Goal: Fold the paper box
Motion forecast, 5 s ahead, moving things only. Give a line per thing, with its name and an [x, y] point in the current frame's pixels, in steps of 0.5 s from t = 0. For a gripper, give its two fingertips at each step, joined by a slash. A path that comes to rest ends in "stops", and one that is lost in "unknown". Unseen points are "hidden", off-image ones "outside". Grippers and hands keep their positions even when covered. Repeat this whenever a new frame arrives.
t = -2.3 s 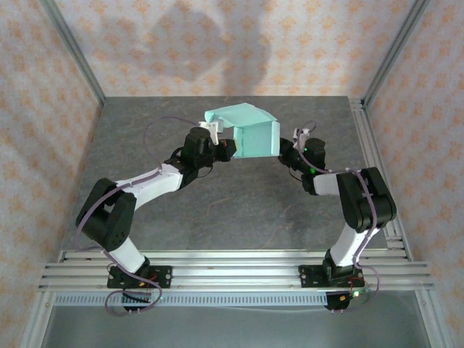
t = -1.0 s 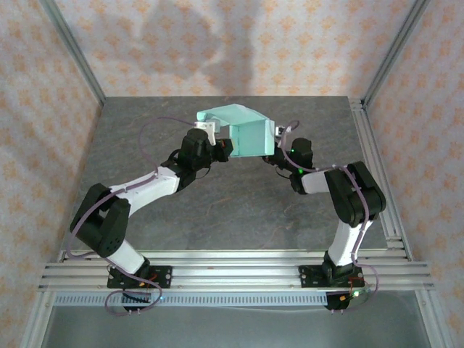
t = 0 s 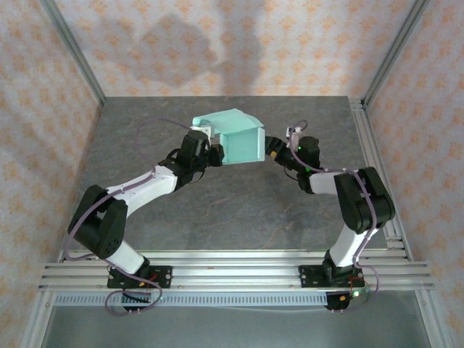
mint green paper box: [235, 136] [231, 144] [227, 151] [223, 157] stops
robot's left gripper: [222, 149]/[222, 149] [205, 167]/[205, 167] [203, 173]/[204, 173] [200, 176]/[206, 176] [195, 168]/[215, 170] [182, 148]/[209, 150] [169, 152]/[196, 154] [170, 154]/[196, 157] stops
robot's right gripper: [258, 141]/[267, 147] [269, 145]/[283, 149] [271, 147]/[286, 151] [272, 146]/[288, 150] [271, 145]/[287, 148] [262, 141]/[277, 134] [246, 143]/[253, 134] [247, 146]/[250, 143] [248, 145]/[248, 145] stops

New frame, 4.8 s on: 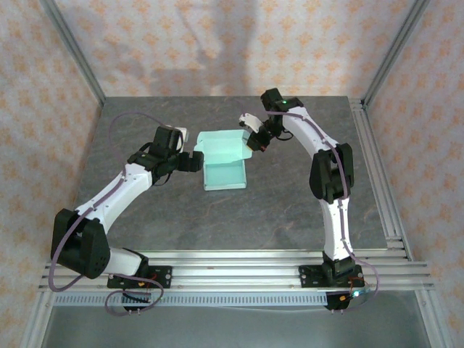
mint green paper box: [224, 159] [225, 161] [225, 163] [225, 163] [228, 157] [235, 154] [239, 154] [239, 156] [238, 159] [236, 161] [234, 162]
robot's left gripper: [172, 155]/[198, 158] [178, 149]/[197, 153] [191, 152]/[198, 155] [198, 156]/[198, 156] [204, 151]/[204, 151] [215, 147]/[215, 147] [217, 148]/[217, 148] [218, 149]/[218, 149] [220, 154]/[220, 154] [221, 165]/[221, 165] [208, 161]/[223, 161]
robot's right gripper: [248, 148]/[249, 148] [249, 150]/[249, 150] [249, 151]/[249, 151] [249, 151]/[249, 151] [250, 147]/[251, 147] [255, 143]/[255, 143] [257, 146]/[257, 146] [257, 149]/[257, 149] [258, 155]/[259, 155] [257, 157]/[257, 157] [253, 154]/[253, 154]

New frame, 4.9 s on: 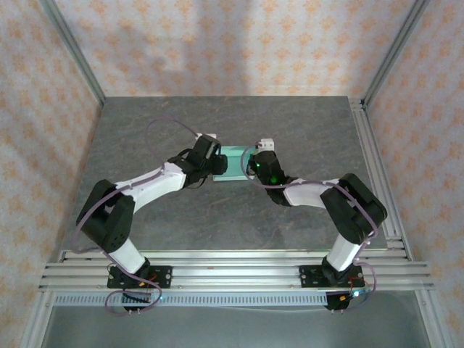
robot's left gripper: [211, 161]/[223, 161] [193, 160]/[215, 160] [199, 148]/[218, 153] [205, 150]/[211, 151] [208, 151]/[208, 151] [214, 155]/[214, 155] [219, 155]/[220, 155] [219, 159]/[219, 159] stops
robot's right gripper: [254, 155]/[254, 155] [255, 153]/[255, 153] [254, 153]/[254, 153] [252, 151]/[252, 151] [250, 151]/[251, 151] [254, 154]/[254, 154] [257, 157]/[257, 157] [256, 162]/[256, 162] [250, 162]/[257, 162] [248, 166]/[269, 164] [259, 149]/[282, 149]

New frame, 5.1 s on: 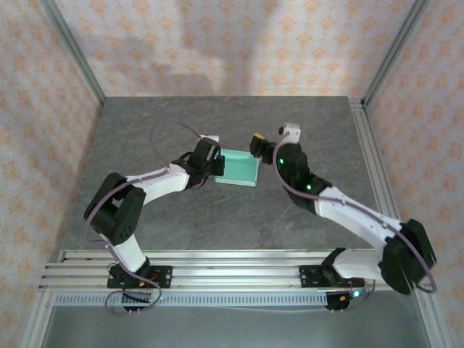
robot's left gripper: [218, 162]/[219, 162] [215, 168]/[220, 168] [207, 173]/[226, 177] [203, 166]/[219, 164] [212, 170]/[219, 169] [210, 173]/[220, 171] [214, 164]/[224, 162] [220, 168]/[223, 167] [221, 167]/[222, 167] stops
robot's right gripper: [258, 136]/[280, 138] [249, 146]/[269, 151] [247, 151]/[267, 156] [249, 161]/[267, 165] [252, 163]/[262, 165] [253, 162]/[261, 164] [253, 161]/[261, 163] [249, 160]/[261, 163] [256, 161]/[270, 169] [251, 160]/[262, 169] [250, 157]/[257, 165]

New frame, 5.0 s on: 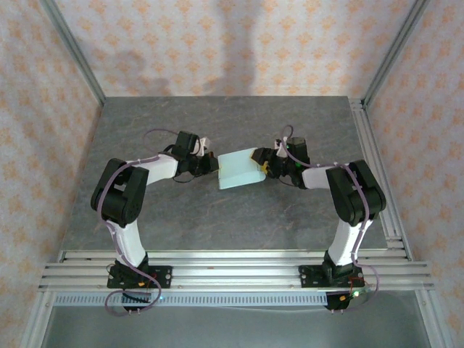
mint green paper box: [241, 169] [240, 167] [242, 163] [245, 160] [249, 160] [250, 159] [250, 159] [251, 161] [252, 163] [246, 170] [238, 182]
robot's left gripper: [219, 167]/[219, 167] [211, 170]/[218, 168] [210, 162]/[233, 172] [224, 164]/[240, 184] [223, 158]/[236, 174] [225, 159]/[238, 174] [221, 159]/[235, 175] [223, 159]/[232, 171] [225, 165]/[231, 173] [222, 174]/[228, 183] [214, 186]/[220, 195]
robot's right gripper: [250, 157]/[257, 165] [251, 156]/[255, 161] [254, 154]/[258, 159] [257, 150]/[261, 156] [264, 151]/[266, 158] [265, 151]/[267, 158] [264, 151]/[266, 159] [264, 154]/[266, 162] [264, 154]/[266, 164] [273, 143]/[279, 160] [284, 144]/[301, 146]

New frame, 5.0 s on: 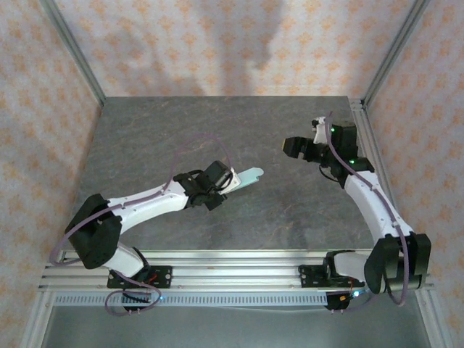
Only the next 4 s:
mint green paper box: [238, 182] [235, 190] [236, 193] [236, 194] [236, 194] [238, 194] [239, 192] [239, 189] [239, 187]
robot's left gripper: [214, 186]/[220, 195] [210, 193]/[215, 202] [211, 192]/[217, 205] [211, 192]/[219, 206] [211, 192]/[219, 206] [212, 192]/[221, 206] [209, 191]/[223, 209] [206, 187]/[223, 205] [213, 186]/[226, 199]
robot's right gripper: [284, 144]/[301, 146] [269, 176]/[284, 163] [265, 183]/[276, 167] [260, 190]/[266, 175] [259, 185]/[260, 181] [260, 181]/[260, 181] [261, 179]/[261, 179] [262, 177]/[262, 177] [261, 174]/[261, 174]

